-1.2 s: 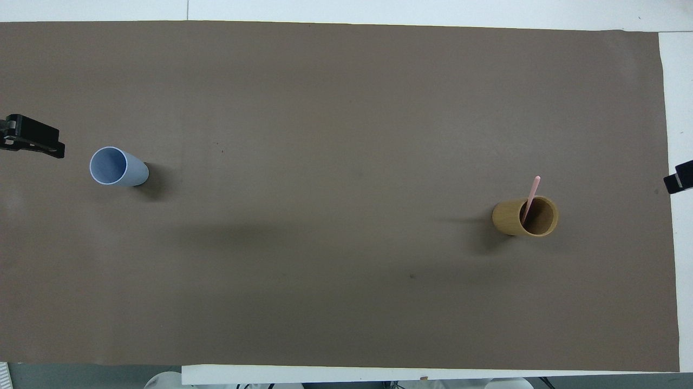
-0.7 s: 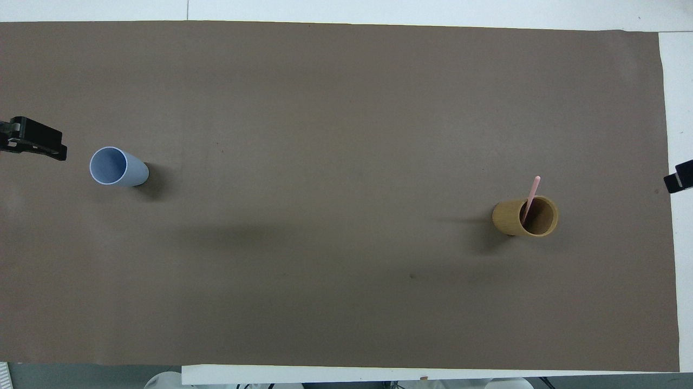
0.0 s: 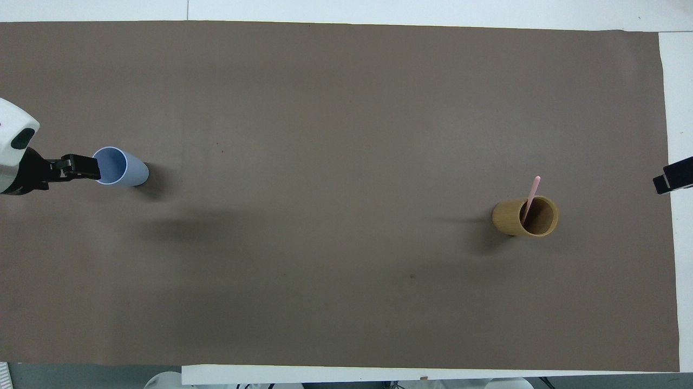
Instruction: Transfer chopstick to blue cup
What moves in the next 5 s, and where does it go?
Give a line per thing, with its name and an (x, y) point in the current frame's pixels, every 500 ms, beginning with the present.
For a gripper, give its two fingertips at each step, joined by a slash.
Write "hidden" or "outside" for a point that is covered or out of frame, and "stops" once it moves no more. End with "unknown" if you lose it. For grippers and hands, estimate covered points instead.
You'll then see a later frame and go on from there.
blue cup: (119, 168) (119, 168) (120, 168) (155, 166) (249, 179) (264, 198) stops
robot's left gripper: (93, 173)/(44, 183) (106, 164)/(66, 174) (95, 171)/(86, 173) (100, 166)/(98, 166) (234, 185)/(233, 186) (257, 194)/(249, 197) (262, 190)/(242, 200) (259, 176)/(222, 197) (112, 163)/(57, 177) (52, 154)/outside (49, 150)/outside
robot's right gripper: outside/(662, 185) outside/(650, 182) (646, 149)/(597, 168) (587, 143)/(552, 173) (577, 147)/(550, 180) (562, 157)/(536, 189) (534, 163)/(515, 187) (528, 172)/(515, 189) (529, 183)/(518, 197) (531, 194)/(525, 201) (544, 184)/(542, 187)

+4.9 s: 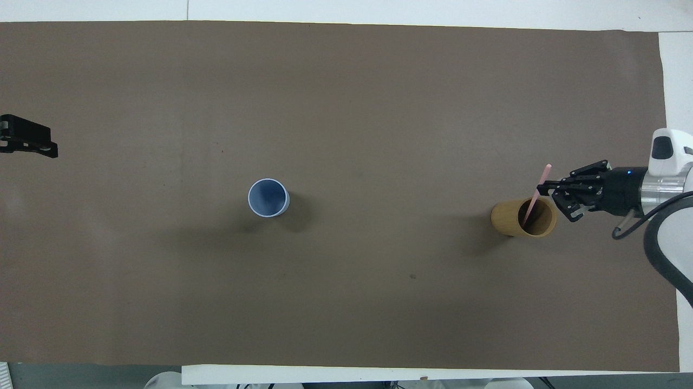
pink chopstick: (536, 198) (574, 186) (516, 157) (367, 150) (273, 143) (249, 145) (256, 161) (264, 176) stops
robot's left gripper: (48, 150)/outside (43, 164)/outside (35, 166)/outside stops
robot's right gripper: (541, 186)/(539, 189) (584, 174)/(581, 176) (529, 144)/(525, 146) (373, 138)/(368, 139) (254, 134)/(249, 135) (249, 133)/(245, 134) (254, 150)/(251, 152) (265, 159)/(247, 165) (312, 118)/(251, 130) (525, 128)/(456, 121) outside/(642, 170)

